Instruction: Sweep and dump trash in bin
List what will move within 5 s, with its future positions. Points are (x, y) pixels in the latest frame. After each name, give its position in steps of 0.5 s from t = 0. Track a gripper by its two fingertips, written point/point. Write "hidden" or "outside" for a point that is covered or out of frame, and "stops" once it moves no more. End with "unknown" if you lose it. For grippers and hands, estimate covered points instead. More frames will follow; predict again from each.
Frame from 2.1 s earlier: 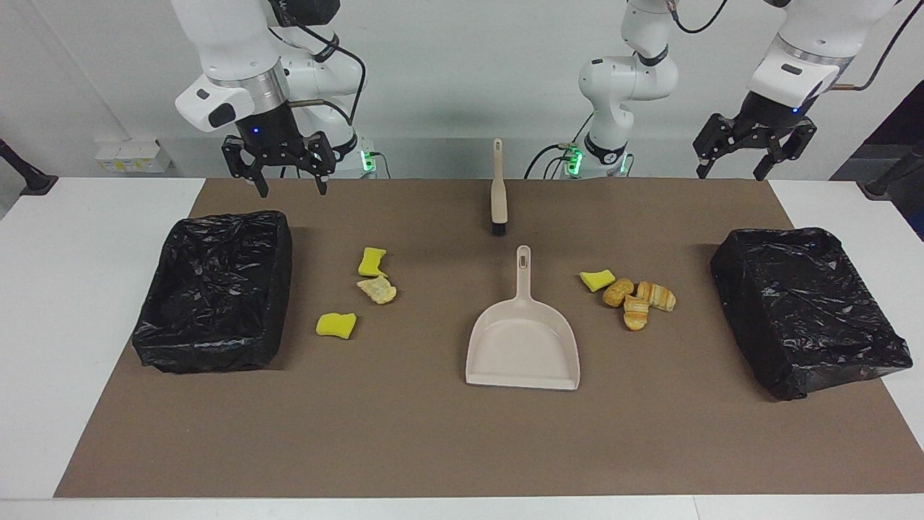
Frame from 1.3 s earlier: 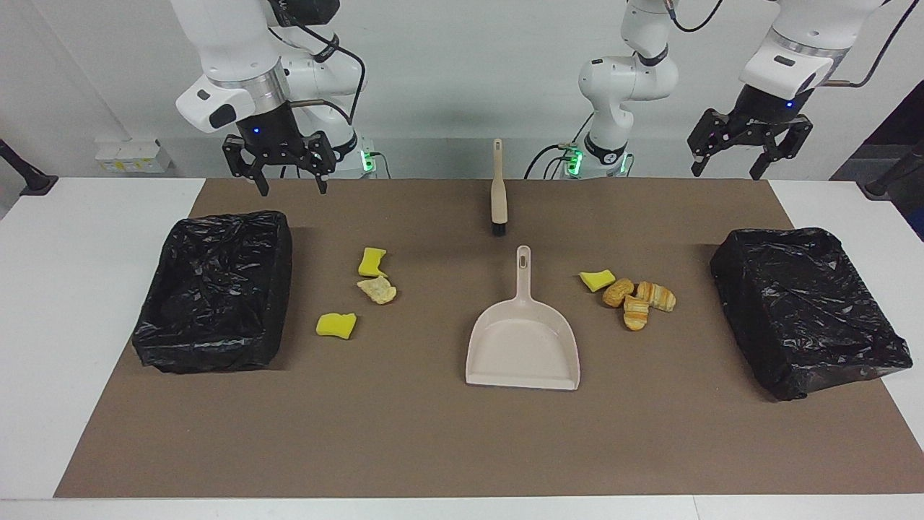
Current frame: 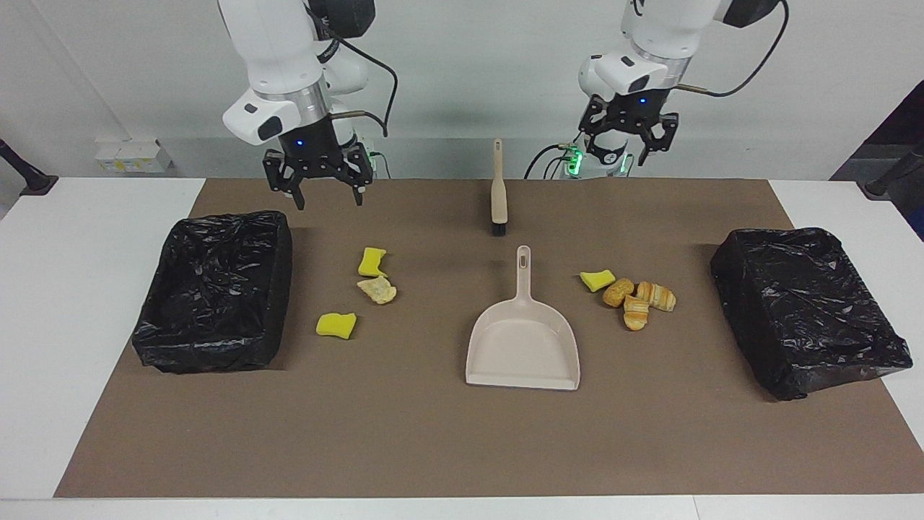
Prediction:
robot's left gripper: (594, 151)/(642, 163) (536, 131)/(575, 142) (497, 130)/(531, 140) (476, 143)/(507, 152) (473, 154)/(503, 161) (475, 159)/(501, 164) (478, 161)/(499, 166) (488, 166)/(495, 167) (497, 168)/(500, 169) (499, 171)/(502, 171) (499, 173)/(507, 174)
robot's right gripper: (303, 206)/(357, 202) (387, 247)/(436, 244) (439, 267)/(485, 267) (481, 274)/(523, 276) (497, 275)/(537, 278) (508, 270)/(547, 272) (515, 271)/(545, 272) (523, 271)/(545, 271) (524, 274)/(537, 275) stops

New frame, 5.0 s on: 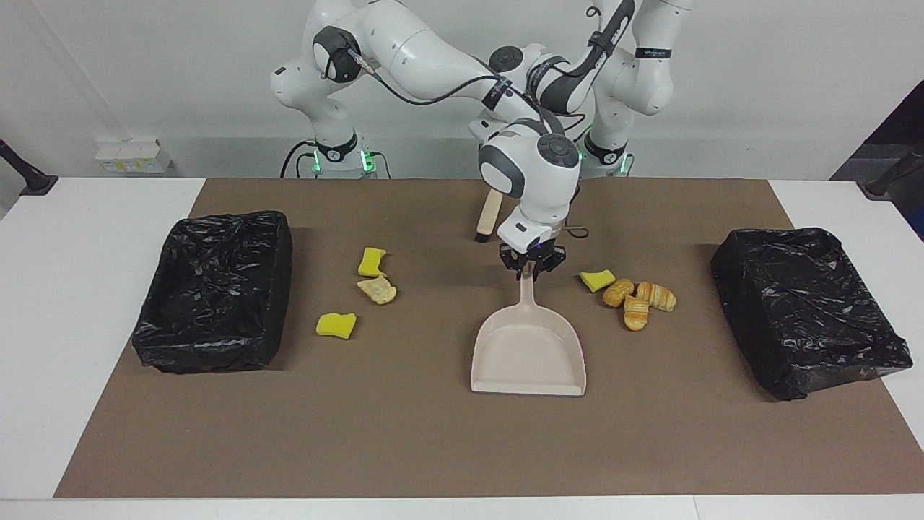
beige dustpan: (528, 339) (528, 339) (528, 342) (524, 346) (540, 342) (537, 331) (554, 305) (556, 284) (545, 260) (524, 252) (520, 250)
beige hand brush with black bristles: (494, 199) (495, 199) (495, 198) (509, 201) (544, 198) (617, 220) (675, 238) (682, 242) (716, 243) (700, 249) (672, 265)
yellow sponge piece: (596, 280) (596, 280) (596, 280) (596, 280) (596, 280) (596, 280) (600, 277) (602, 259) stops
brown oval bread roll: (618, 292) (618, 292) (618, 292) (618, 292) (618, 292) (618, 292) (622, 289) (623, 273) stops
robot's left gripper: (499, 173)/(506, 173) (497, 173)/(510, 174) (499, 175)/(512, 176) (504, 180)/(513, 180) (522, 179)/(531, 179) (598, 186)/(608, 185) (660, 204)/(671, 204) (662, 209)/(673, 209) (694, 211)/(704, 210) (683, 217)/(693, 216) (652, 237)/(661, 235)
robot's right gripper: (519, 278)/(533, 279) (519, 278)/(532, 279) (519, 278)/(532, 279) (513, 283)/(527, 283) (509, 281)/(522, 278) (491, 273)/(503, 267) (501, 255)/(510, 248) (503, 241)/(511, 232) (482, 229)/(487, 218) (467, 233)/(470, 222) (467, 231)/(469, 220)

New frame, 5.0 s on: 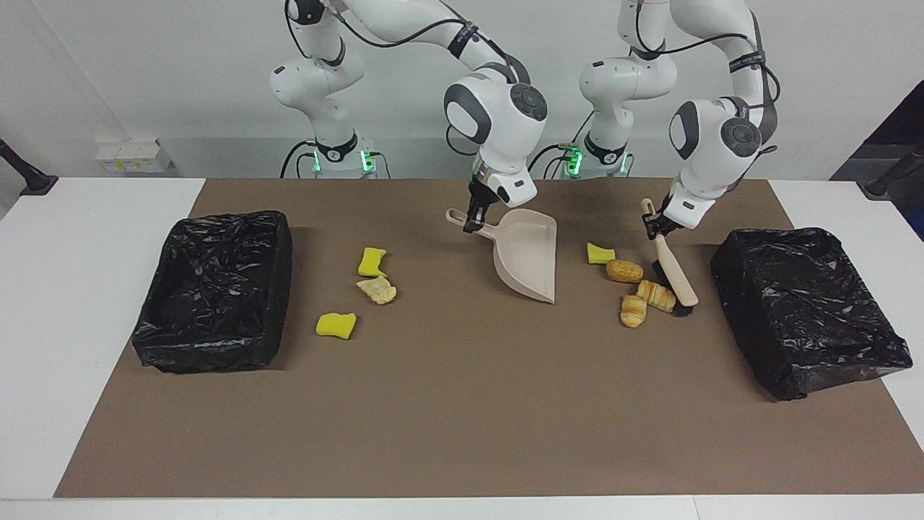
beige dustpan: (520, 250) (524, 258) (523, 261) (522, 262) (521, 262) (518, 259) (517, 265) (517, 275) (522, 279) (524, 285) (525, 287)
beige hand brush with black bristles: (670, 266) (621, 266) (559, 247) (584, 231) (609, 222) (577, 231) (582, 246) (607, 264) (636, 294) (592, 283) (556, 260)
yellow sponge piece: (601, 254) (593, 241) (593, 241) (593, 241) (586, 242) (558, 247) (549, 263) (550, 284) (552, 290) (550, 292) (531, 279)
brown oval bread roll: (624, 270) (594, 260) (525, 243) (517, 244) (513, 245) (508, 244) (507, 249) (509, 256) (513, 262) stops
long striped croissant piece: (655, 296) (605, 290) (527, 273) (522, 275) (521, 276) (518, 275) (514, 281) (511, 291) (516, 295) (519, 301) (519, 305)
short striped croissant piece: (632, 311) (614, 316) (608, 321) (608, 321) (608, 321) (608, 321) (608, 321) (608, 321) (606, 320) (577, 309) (543, 295)
robot's left gripper: (651, 237)/(660, 236) (604, 235)/(614, 234) (532, 218)/(541, 217) (573, 199)/(582, 197) (596, 187)/(604, 184) (563, 205)/(570, 202) (529, 209)/(538, 207) (596, 232)/(606, 232) (626, 259)/(637, 259) (588, 249)/(598, 251) (553, 223)/(563, 225)
robot's right gripper: (468, 231)/(469, 221) (471, 239)/(474, 229) (472, 239)/(474, 229) (471, 240)/(473, 230) (466, 246)/(467, 236) (461, 248)/(461, 238) (460, 249)/(461, 239) (456, 259)/(459, 249) (462, 262)/(465, 252) stops

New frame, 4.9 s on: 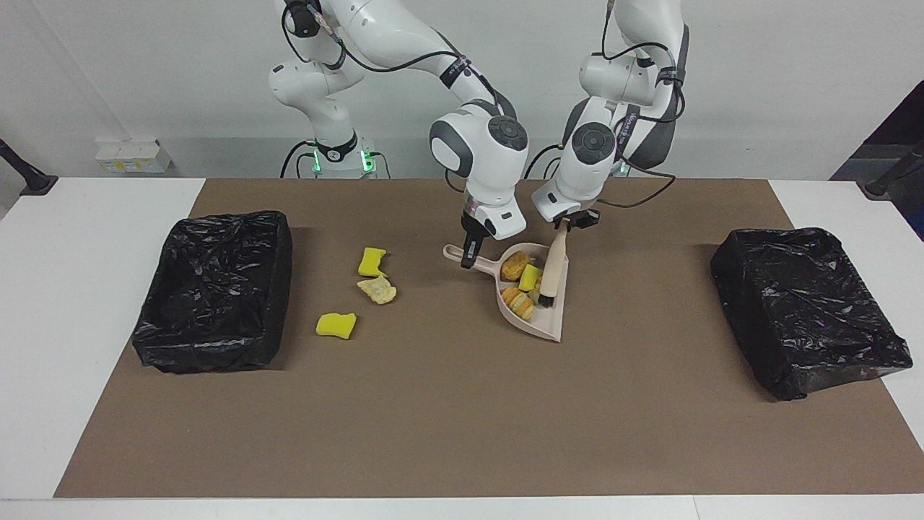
beige dustpan: (524, 286) (528, 292) (531, 297) (495, 269) (426, 246) (351, 241) (286, 240) (229, 235) (184, 233) (163, 238) (166, 243)
beige hand brush with black bristles: (554, 264) (563, 246) (634, 239) (638, 233) (559, 212) (493, 192) (495, 204) stops
yellow sponge piece: (530, 277) (536, 286) (539, 290) (504, 260) (436, 238) (363, 232) (299, 231) (244, 226) (210, 228) (219, 242) (238, 248)
brown oval bread roll: (515, 266) (520, 271) (522, 275) (487, 244) (416, 221) (342, 216) (278, 214) (223, 209) (189, 212) (210, 229) (256, 244)
long striped croissant piece: (518, 303) (521, 309) (522, 312) (483, 285) (410, 264) (338, 263) (272, 261) (215, 254) (181, 257) (194, 269) (234, 279)
short striped croissant piece: (541, 293) (549, 303) (551, 307) (517, 282) (449, 259) (377, 254) (313, 252) (257, 247) (223, 251) (238, 272) (258, 270)
robot's left gripper: (558, 228)/(568, 230) (563, 209)/(574, 211) (624, 201)/(635, 201) (627, 198)/(638, 198) (543, 180)/(553, 180) (482, 166)/(491, 167) (483, 182)/(492, 182) (476, 184)/(502, 183) (491, 205)/(523, 202) (496, 202)/(530, 198) (501, 202)/(536, 199)
robot's right gripper: (466, 267)/(469, 257) (469, 271)/(472, 261) (472, 272)/(476, 262) (433, 232)/(439, 222) (347, 208)/(354, 196) (261, 213)/(268, 200) (189, 210)/(198, 197) (140, 201)/(150, 189) (89, 191)/(99, 179) (86, 200)/(95, 187) (81, 200)/(89, 187)

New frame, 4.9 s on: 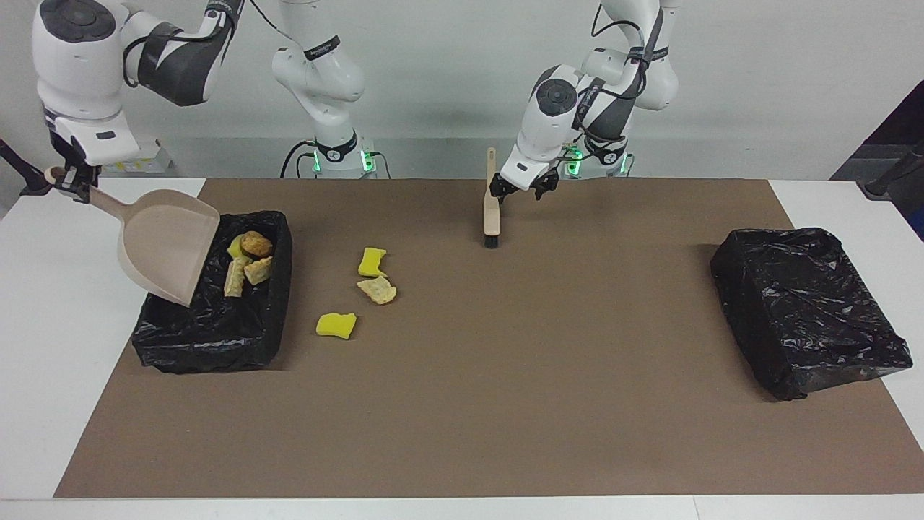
beige dustpan: (159, 241) (192, 250) (336, 260) (448, 271) (488, 316) (497, 318) (505, 317) (509, 317) (506, 320) stops
robot's left gripper: (500, 202)/(534, 198) (505, 203)/(541, 200) (550, 195)/(590, 195) (614, 181)/(659, 185) (636, 169)/(684, 172) (667, 151)/(718, 157) (699, 162)/(752, 168) (709, 162)/(763, 167) (715, 161)/(770, 166) stops
robot's right gripper: (82, 200)/(89, 187) (111, 202)/(122, 190) (258, 215)/(266, 203) (380, 221)/(389, 211) (453, 249)/(467, 244) (475, 251)/(490, 248) (486, 250)/(501, 249) (496, 253)/(510, 253) (496, 257)/(510, 257) (498, 262)/(512, 261) (491, 259)/(529, 257)

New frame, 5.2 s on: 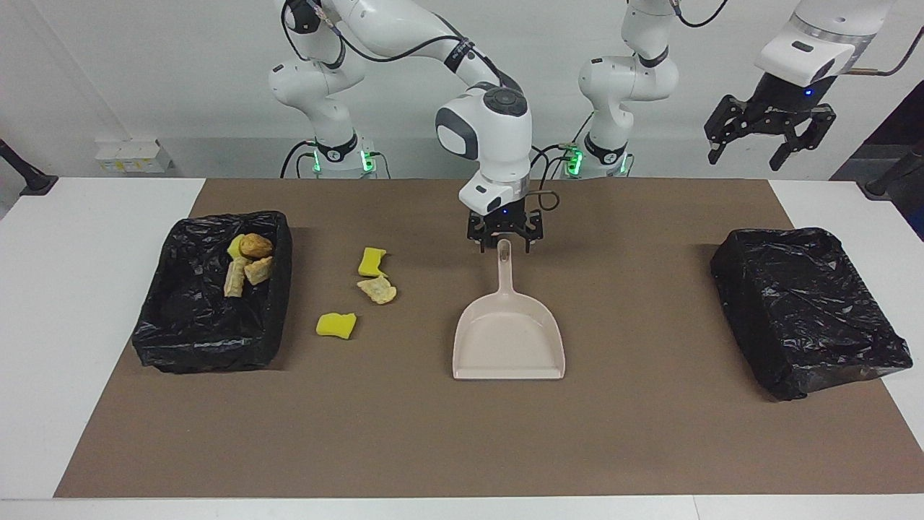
robot's left gripper: (716, 160)/(774, 165) (678, 182)/(735, 189) (584, 227)/(634, 234) (507, 261)/(549, 265) (496, 263)/(535, 267) (491, 262)/(525, 267) (496, 264)/(511, 266) (498, 264)/(511, 266) (498, 264)/(511, 266) (501, 261)/(514, 263) (508, 255)/(521, 257)
robot's right gripper: (485, 252)/(526, 252) (490, 189)/(528, 193) (480, 148)/(514, 150) (474, 167)/(506, 169) (473, 172)/(502, 174) (472, 173)/(502, 176) (476, 175)/(499, 177) (479, 174)/(498, 176) (481, 174)/(495, 175) stops

